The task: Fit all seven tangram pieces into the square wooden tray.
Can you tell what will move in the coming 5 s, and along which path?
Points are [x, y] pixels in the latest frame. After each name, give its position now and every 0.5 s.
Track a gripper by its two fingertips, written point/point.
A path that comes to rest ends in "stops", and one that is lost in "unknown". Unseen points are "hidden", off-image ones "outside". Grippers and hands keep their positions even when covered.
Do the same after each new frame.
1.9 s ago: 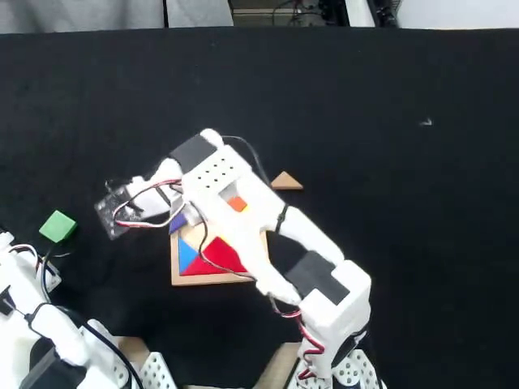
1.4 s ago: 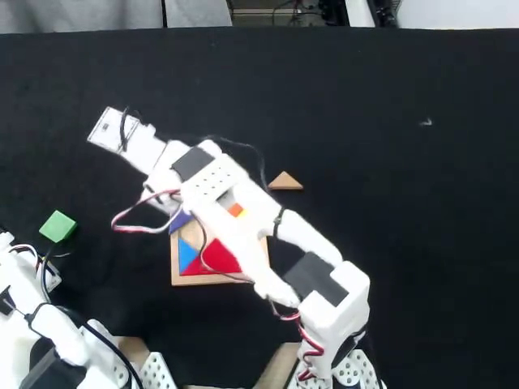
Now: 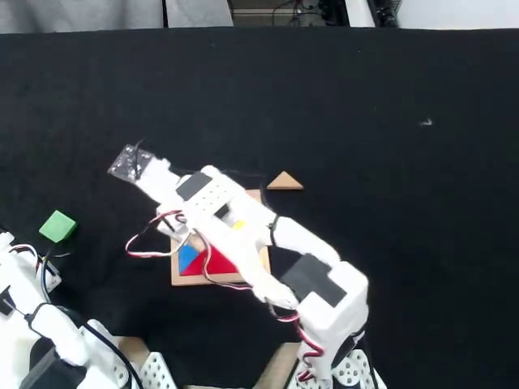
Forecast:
left gripper: [39, 297]/[50, 289] [39, 297]/[50, 289] [39, 297]/[50, 289] [38, 296]/[50, 288] [36, 275]/[55, 260] [35, 246]/[67, 215] [40, 250]/[74, 212] [42, 254]/[73, 217] [44, 250]/[74, 216] [47, 245]/[73, 218] [52, 226]/[76, 201]
right gripper: [187, 228]/[200, 213] [194, 229]/[207, 214] [198, 234]/[211, 220] [196, 231]/[209, 216] [249, 226]/[265, 215] [285, 226]/[302, 218] stops

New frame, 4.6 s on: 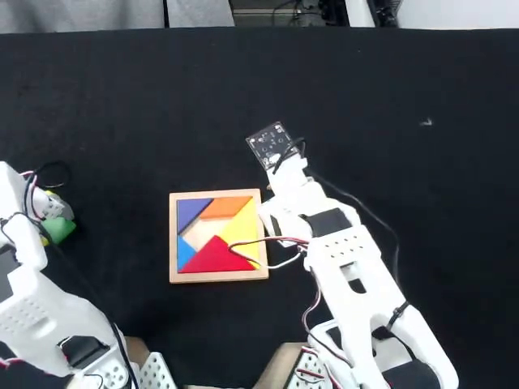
green square piece: [57, 228] [61, 228] [62, 228] [53, 225] [43, 227] [37, 229] [36, 231] [43, 228] [69, 218] [85, 212] [87, 212]
left gripper: [48, 244]/[72, 218] [53, 222]/[77, 197] [52, 235]/[77, 211] [48, 242]/[72, 225] [29, 242]/[53, 217] [19, 244]/[47, 217] [24, 246]/[53, 227] [33, 238]/[57, 223] [57, 222]/[79, 210] [71, 215]/[94, 203] [72, 219]/[98, 204]

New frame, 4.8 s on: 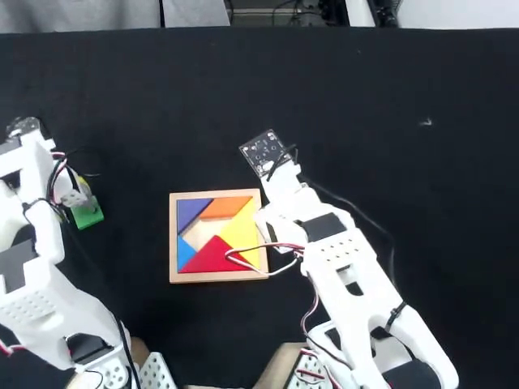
green square piece: [86, 212] [88, 211] [95, 206] [108, 202] [132, 202] [160, 203] [168, 205] [170, 205] [163, 206] [157, 198] [165, 199]
left gripper: [70, 217]/[92, 203] [75, 222]/[107, 206] [78, 213]/[103, 200] [92, 207]/[116, 198] [116, 205]/[143, 199] [143, 204]/[172, 200] [157, 209]/[188, 206] [161, 199]/[189, 199] [156, 201]/[175, 201] [150, 194]/[166, 194] [158, 194]/[173, 197]
right gripper: [281, 236]/[298, 227] [281, 236]/[298, 227] [281, 236]/[298, 227] [281, 236]/[298, 227] [281, 236]/[298, 227] [281, 236]/[298, 227] [281, 236]/[298, 227] [281, 236]/[298, 227] [281, 236]/[298, 227] [281, 236]/[298, 227] [293, 230]/[311, 223]

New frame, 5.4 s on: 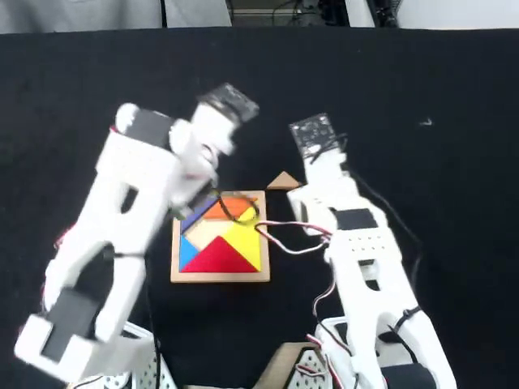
green square piece: [180, 211] hidden hidden hidden hidden hidden [198, 234] [197, 233] [199, 234] stops
left gripper: [174, 206]/[187, 213] [187, 229]/[200, 238] [189, 231]/[202, 240] [190, 230]/[204, 239] [190, 229]/[207, 244] [188, 229]/[211, 252] [180, 220]/[201, 243] [170, 208]/[192, 224] [164, 212]/[184, 224] [152, 217]/[174, 224] [113, 218]/[147, 208]
right gripper: [311, 223]/[328, 217] [334, 220]/[353, 216] [334, 221]/[353, 218] [334, 221]/[353, 218] [334, 221]/[353, 218] [334, 221]/[353, 218] [334, 221]/[353, 218] [334, 221]/[353, 218] [333, 223]/[352, 220] [332, 225]/[350, 222] [330, 221]/[349, 218]

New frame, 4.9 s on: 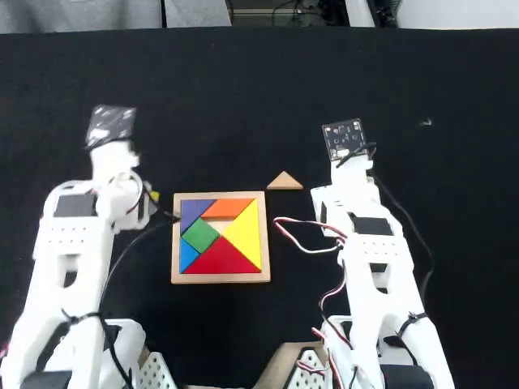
left gripper: [120, 214]/[155, 207] [87, 232]/[117, 211] [116, 237]/[145, 223] [116, 237]/[145, 223] [116, 237]/[145, 223] [116, 237]/[145, 223] [116, 237]/[145, 223] [116, 237]/[145, 223] [116, 237]/[145, 223] [115, 241]/[144, 226] [79, 271]/[109, 256]
right gripper: [331, 225]/[349, 222] [325, 204]/[345, 199] [301, 181]/[324, 170] [291, 190]/[315, 177] [284, 191]/[306, 177] [277, 192]/[298, 177] [277, 192]/[294, 179] [277, 192]/[292, 180] [279, 190]/[294, 178] [260, 215]/[266, 199] [237, 232]/[238, 214]

